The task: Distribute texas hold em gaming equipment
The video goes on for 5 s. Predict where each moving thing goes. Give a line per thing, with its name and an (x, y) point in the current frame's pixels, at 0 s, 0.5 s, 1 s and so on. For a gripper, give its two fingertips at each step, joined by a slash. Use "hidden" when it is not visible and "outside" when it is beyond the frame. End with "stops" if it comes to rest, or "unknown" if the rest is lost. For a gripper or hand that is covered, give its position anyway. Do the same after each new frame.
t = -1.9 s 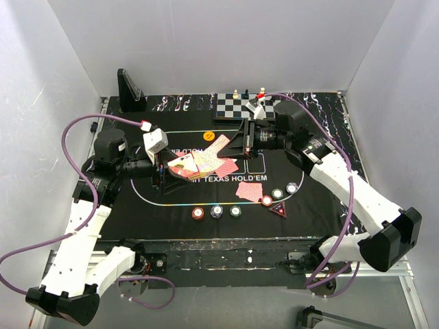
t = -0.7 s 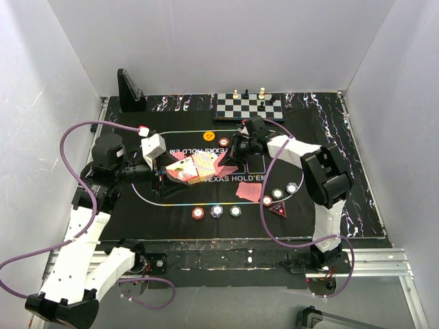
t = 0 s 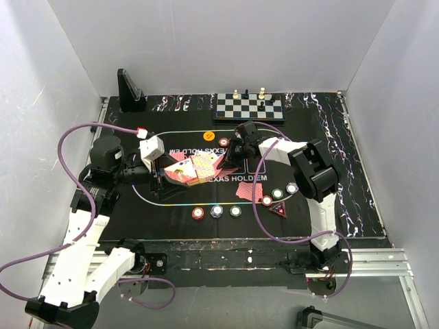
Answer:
red card box with deck: (189, 169) (188, 171) (188, 171) (188, 171) (189, 172) (189, 171) (189, 170) (189, 175) (190, 182) (190, 187) (187, 187)
robot's left gripper: (187, 169)/(191, 185) (187, 169)/(191, 185) (187, 169)/(191, 185) (187, 170)/(191, 186) (187, 171)/(191, 187) (188, 170)/(192, 185) (188, 169)/(192, 185) (188, 170)/(192, 185) (190, 180)/(191, 197) (191, 184)/(190, 200) (190, 184)/(190, 200)
robot's right gripper: (218, 167)/(218, 167) (220, 169)/(224, 172) (223, 172)/(231, 176) (224, 166)/(238, 172) (229, 135)/(244, 141) (222, 156)/(241, 157) (204, 166)/(225, 162) (208, 166)/(230, 158) (226, 166)/(238, 147) (201, 184)/(201, 162) (194, 198)/(190, 174)

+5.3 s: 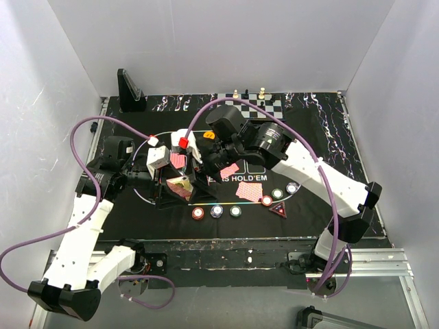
red card box with deck: (186, 187) (185, 188) (187, 189) (188, 191) (188, 193) (182, 198) (177, 203) (172, 207) stops
robot's left gripper: (189, 185)/(189, 201) (189, 185)/(189, 201) (189, 184)/(189, 201) (188, 180)/(189, 202) (176, 163)/(181, 188) (145, 145)/(159, 154) (119, 149)/(142, 146) (117, 163)/(139, 156) (116, 160)/(137, 152) (117, 160)/(138, 152) (120, 149)/(142, 144)
robot's right gripper: (188, 201)/(185, 175) (188, 199)/(187, 173) (189, 201)/(187, 178) (190, 201)/(189, 182) (198, 206)/(200, 188) (187, 208)/(192, 193) (177, 210)/(184, 198) (172, 214)/(179, 202) (170, 216)/(179, 203) (173, 194)/(184, 180) (242, 131)/(259, 126)

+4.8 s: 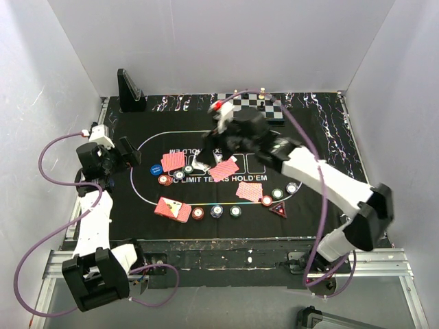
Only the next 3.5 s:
robot's left gripper: (118, 158)/(139, 152) (125, 136)/(147, 132) (132, 153)/(153, 150) (134, 161)/(154, 159) (130, 160)/(151, 159) (130, 161)/(152, 159) (131, 155)/(153, 154) (136, 157)/(157, 156)
robot's right gripper: (196, 158)/(210, 146) (293, 119)/(312, 125) (319, 163)/(339, 173) (327, 166)/(346, 177) (332, 167)/(350, 180) (322, 161)/(342, 171) (311, 159)/(332, 164) (309, 154)/(331, 159)

